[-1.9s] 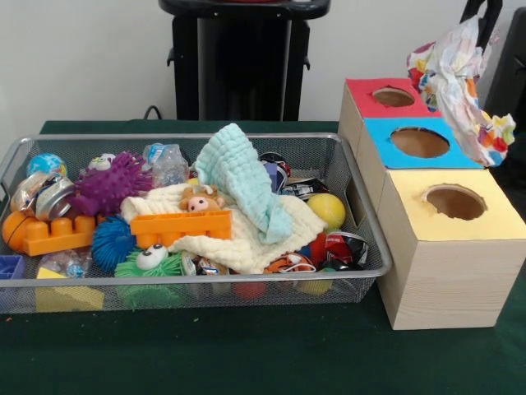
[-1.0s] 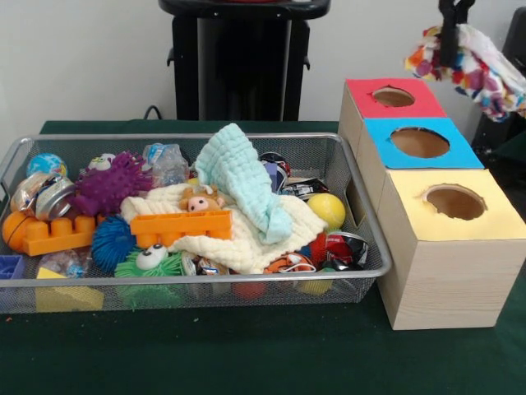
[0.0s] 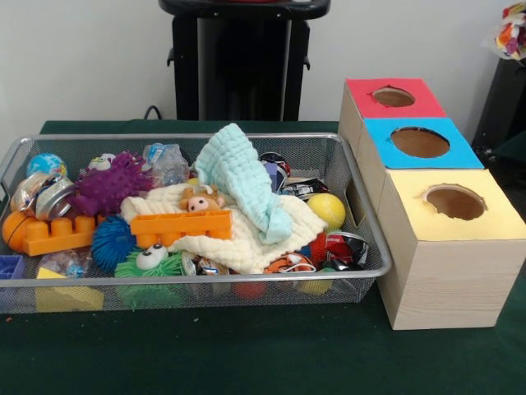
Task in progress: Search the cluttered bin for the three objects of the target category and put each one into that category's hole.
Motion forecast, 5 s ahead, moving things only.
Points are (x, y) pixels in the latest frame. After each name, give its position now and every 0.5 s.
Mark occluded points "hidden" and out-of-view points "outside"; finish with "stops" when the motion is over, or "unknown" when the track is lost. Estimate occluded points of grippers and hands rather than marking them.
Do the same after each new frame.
crumpled colorful paper: (518, 34) (518, 40) (522, 65) (524, 88) hidden hidden hidden (522, 221) (519, 250) (520, 278) hidden

